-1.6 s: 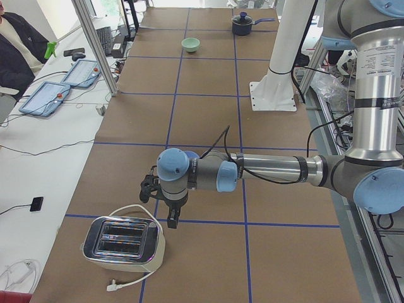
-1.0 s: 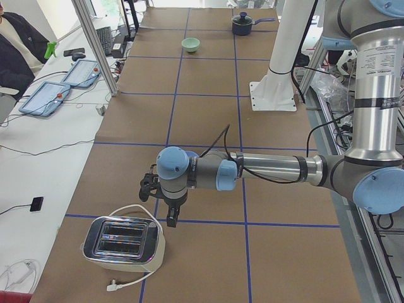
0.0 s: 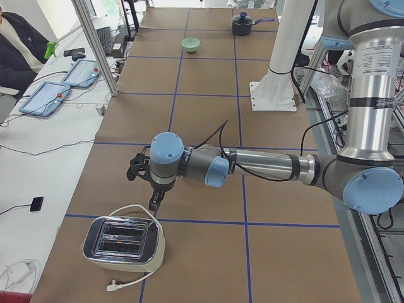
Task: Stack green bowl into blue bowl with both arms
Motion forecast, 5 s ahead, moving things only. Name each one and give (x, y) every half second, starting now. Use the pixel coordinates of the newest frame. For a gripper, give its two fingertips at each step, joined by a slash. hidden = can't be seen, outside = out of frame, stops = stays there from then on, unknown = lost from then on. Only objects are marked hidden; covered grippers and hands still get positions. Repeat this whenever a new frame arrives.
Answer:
blue bowl: hidden hidden hidden (186, 163) (183, 147) (180, 131) (177, 116) (186, 105) (195, 94) (200, 89) (200, 89)
robot's left gripper: (156, 206)/(166, 185) (163, 191)/(170, 171) (174, 183)/(178, 166) (180, 179)/(184, 165) (182, 174)/(183, 171) (183, 156)/(183, 155) (179, 124)/(180, 124) (194, 100)/(194, 100) (200, 96)/(200, 96) (200, 97)/(200, 97) (198, 101)/(199, 97)
robot's right gripper: (202, 3)/outside (195, 13)/(193, 8) (194, 23)/(192, 17) stops

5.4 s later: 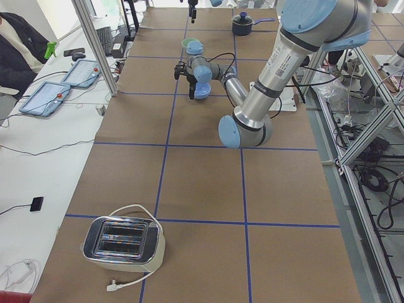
green bowl: (191, 45) (191, 45) (191, 45) (191, 45) (191, 45) (191, 45) (191, 45) (192, 45) (189, 43) (185, 41) (189, 54)
robot's left gripper: (192, 100)/(193, 90) (166, 111)/(171, 99) (138, 153)/(149, 138) (152, 217)/(161, 194) (172, 231)/(175, 207) (176, 234)/(179, 209) (178, 235)/(180, 211) (181, 238)/(183, 214) (182, 239)/(184, 214) (182, 236)/(182, 212) (181, 235)/(180, 210)
robot's right gripper: (193, 24)/(191, 18) (193, 26)/(190, 20) (195, 26)/(191, 20) (195, 26)/(191, 20) (193, 28)/(189, 22) (189, 34)/(185, 29) (190, 43)/(186, 38) (190, 43)/(188, 41) (189, 41)/(189, 40) (185, 37)/(184, 37) (187, 50)/(187, 49)

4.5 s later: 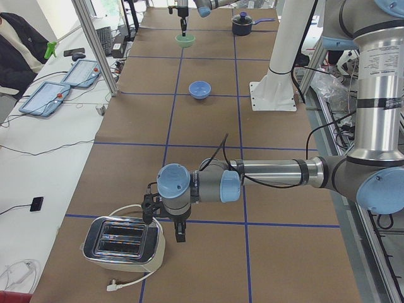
green bowl: (185, 40) (190, 55) (194, 69) (198, 81) (198, 83) (198, 85) stops
robot's right gripper: (184, 38)/(184, 37) (188, 51)/(188, 51) (197, 70)/(197, 69) (199, 77)/(199, 77) (199, 78)/(199, 78) (198, 80)/(199, 80) (199, 82)/(199, 81) (200, 81)/(200, 81) (200, 82)/(200, 81) (197, 80)/(198, 76) (180, 55)/(181, 49)

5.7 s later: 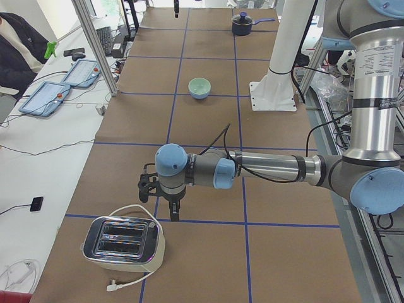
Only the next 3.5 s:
robot's left gripper: (175, 216)/(175, 193) (176, 211)/(176, 188) (178, 211)/(179, 188) (180, 207)/(181, 184) stops
robot's right gripper: (177, 19)/(176, 13) (193, 8)/(192, 2) (200, 7)/(200, 2) stops

